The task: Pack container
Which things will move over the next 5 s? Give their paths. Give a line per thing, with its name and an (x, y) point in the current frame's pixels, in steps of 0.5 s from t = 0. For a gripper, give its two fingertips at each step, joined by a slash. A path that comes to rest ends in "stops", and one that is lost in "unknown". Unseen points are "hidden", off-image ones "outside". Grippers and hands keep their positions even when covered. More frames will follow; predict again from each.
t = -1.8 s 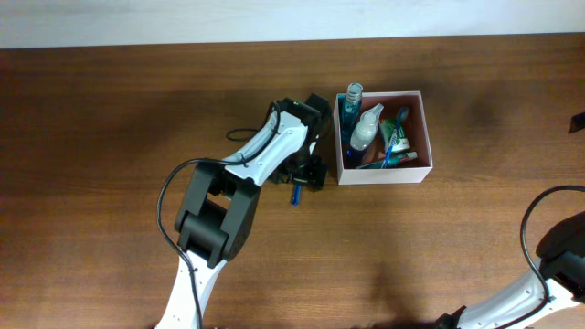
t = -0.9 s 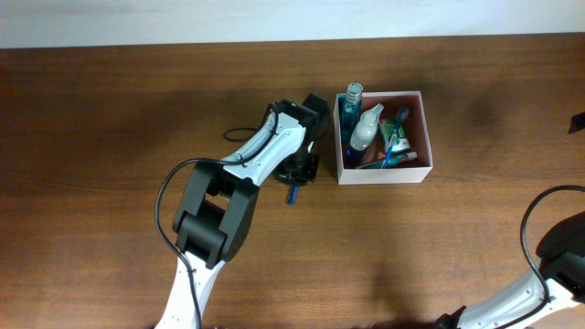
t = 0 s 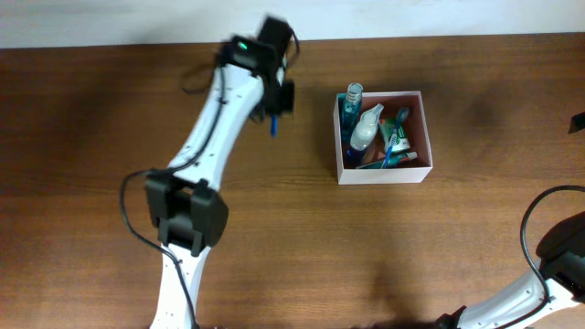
blue razor: (274, 118) hidden hidden hidden hidden (408, 150) stops
blue toothbrush: (394, 137) (394, 137) (394, 137) (394, 137) (394, 137) (377, 138) stops
robot's left gripper: (276, 112)/(278, 112) (344, 46)/(347, 47) (390, 65)/(393, 65) (409, 101)/(411, 102) (402, 124)/(408, 126) (389, 121)/(414, 131) (386, 61)/(430, 84) (269, 27)/(328, 44) (90, 27)/(151, 19) (46, 72)/(107, 59) (48, 72)/(109, 59)

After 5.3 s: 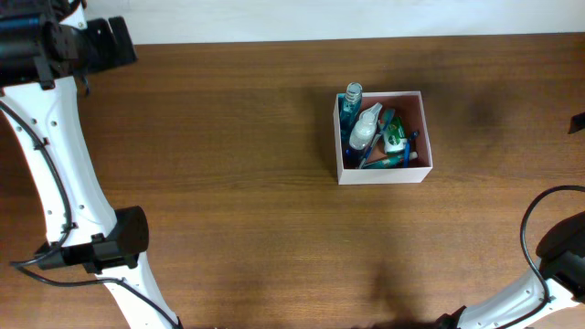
robot's left gripper: (69, 59)/(126, 45) (41, 12)/outside (24, 95)/(103, 79) (72, 172)/(138, 161) (86, 191)/(149, 182) (90, 202)/(153, 195) (96, 201)/(157, 193) (109, 202)/(166, 195) (118, 211)/(169, 201) (126, 217)/(175, 207) (126, 217)/(175, 207)

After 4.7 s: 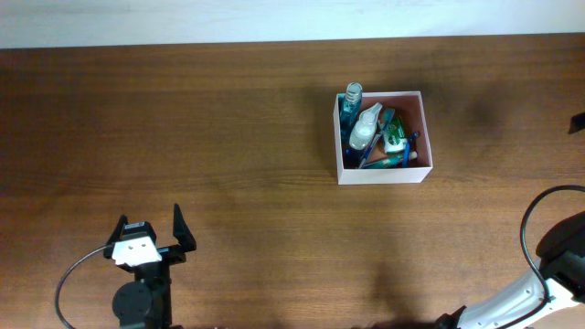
robot's right gripper: (571, 133)/outside (572, 133)/outside (571, 133)/outside (572, 133)/outside (574, 135)/outside (564, 138)/outside (542, 52)/outside (493, 100)/(552, 122) (471, 161)/(529, 166) (468, 189)/(530, 189) (460, 194)/(526, 191)

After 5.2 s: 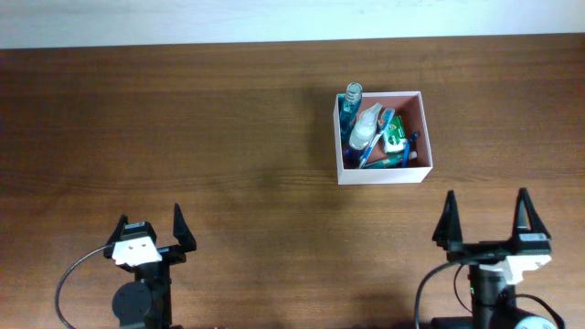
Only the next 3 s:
robot's right gripper: (451, 191)/(514, 188) (437, 188)/(493, 186) (428, 191)/(481, 188) (421, 195)/(471, 192) (414, 202)/(462, 199) stops

